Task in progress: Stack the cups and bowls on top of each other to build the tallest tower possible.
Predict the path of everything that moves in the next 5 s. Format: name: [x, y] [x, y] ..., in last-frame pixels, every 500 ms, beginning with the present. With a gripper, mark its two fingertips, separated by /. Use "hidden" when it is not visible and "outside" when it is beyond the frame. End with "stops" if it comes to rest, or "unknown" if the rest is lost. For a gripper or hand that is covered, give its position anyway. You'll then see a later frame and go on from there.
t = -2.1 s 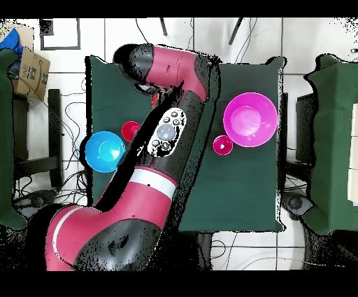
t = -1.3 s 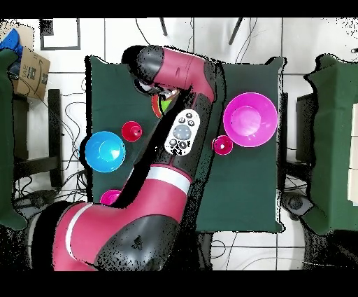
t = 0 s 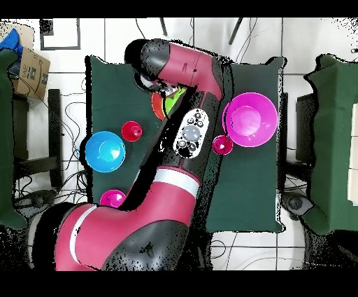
green bowl: [185, 101] [185, 101] [183, 102] [179, 103] [174, 105] [163, 112] [150, 114] [151, 113] [153, 114] [158, 117] [176, 125]
gripper: [168, 83]/[174, 94] [166, 84]/[172, 94] [166, 84]/[171, 94] [164, 85]/[169, 95] [158, 86]/[164, 96] [158, 86]/[164, 96] [158, 87]/[164, 97] [160, 90]/[165, 100] [162, 90]/[168, 100] [165, 93]/[170, 103] [175, 99]/[180, 110]

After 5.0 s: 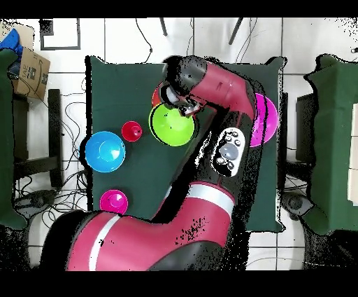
green bowl: [172, 124] [202, 130] [209, 134] [205, 141] stops
purple cup: hidden [183, 113] [181, 114] [178, 115] [178, 114] [180, 112] hidden [190, 104] [187, 104] [183, 103] hidden
gripper: [187, 103]/[191, 114] [195, 111]/[200, 122] [192, 114]/[196, 124] [192, 119]/[192, 119] [189, 118]/[189, 118] [188, 111]/[188, 111] [199, 107]/[199, 107] [202, 113]/[202, 113] [197, 115]/[197, 115] [184, 113]/[184, 113] [175, 114]/[175, 114]

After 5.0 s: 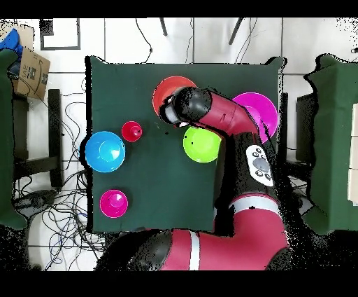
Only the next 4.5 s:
gripper: [175, 114]/[175, 114] [174, 113]/[174, 113] [176, 108]/[176, 108] [174, 111]/[174, 111] [182, 109]/[182, 109] [205, 110]/[205, 110] [218, 117]/[218, 117] [204, 118]/[204, 118] [192, 122]/[192, 122] [187, 123]/[187, 123]

